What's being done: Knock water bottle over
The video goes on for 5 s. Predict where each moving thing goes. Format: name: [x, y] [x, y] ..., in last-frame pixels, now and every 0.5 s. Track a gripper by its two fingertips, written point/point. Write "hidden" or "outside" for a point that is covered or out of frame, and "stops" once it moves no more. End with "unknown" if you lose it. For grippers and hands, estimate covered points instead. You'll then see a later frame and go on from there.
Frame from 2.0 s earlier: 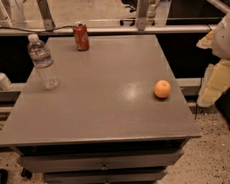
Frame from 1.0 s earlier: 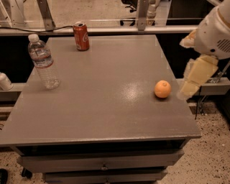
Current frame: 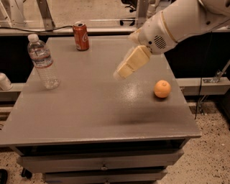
clear plastic water bottle: [44, 63] [44, 63] [44, 63] [44, 63] [44, 63] [44, 63] [44, 63] [42, 63] [47, 60] [53, 56] [62, 52]
robot gripper: [116, 77]/[129, 37] [115, 77]/[128, 37] [104, 79]/[118, 40] [89, 81]/[104, 44] [71, 82]/[86, 47] [52, 84]/[67, 49] [37, 85]/[50, 54] [35, 78]/[44, 59] [41, 75]/[50, 56] [49, 71]/[57, 53] [62, 68]/[67, 48]

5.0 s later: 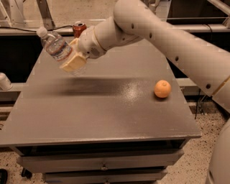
clear plastic water bottle: [62, 52] [73, 61] [84, 69] [87, 76] [88, 84] [87, 84] [86, 83] [87, 82] [86, 79] [85, 76] [84, 74]
robot gripper: [62, 68]/[67, 48] [79, 76]/[79, 56] [93, 82]/[89, 62] [97, 87]/[92, 68] [98, 93]/[93, 74] [98, 93]/[92, 74] [97, 92]/[92, 73] [103, 101]/[88, 63] [104, 101]/[86, 57] [105, 102]/[87, 58] [107, 100]/[91, 55]

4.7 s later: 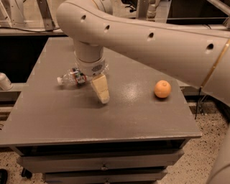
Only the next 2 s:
robot gripper: [105, 102]/[87, 58] [108, 98]/[92, 54] [115, 91]/[102, 45] [124, 82]/[114, 35] [133, 73]/[126, 24]

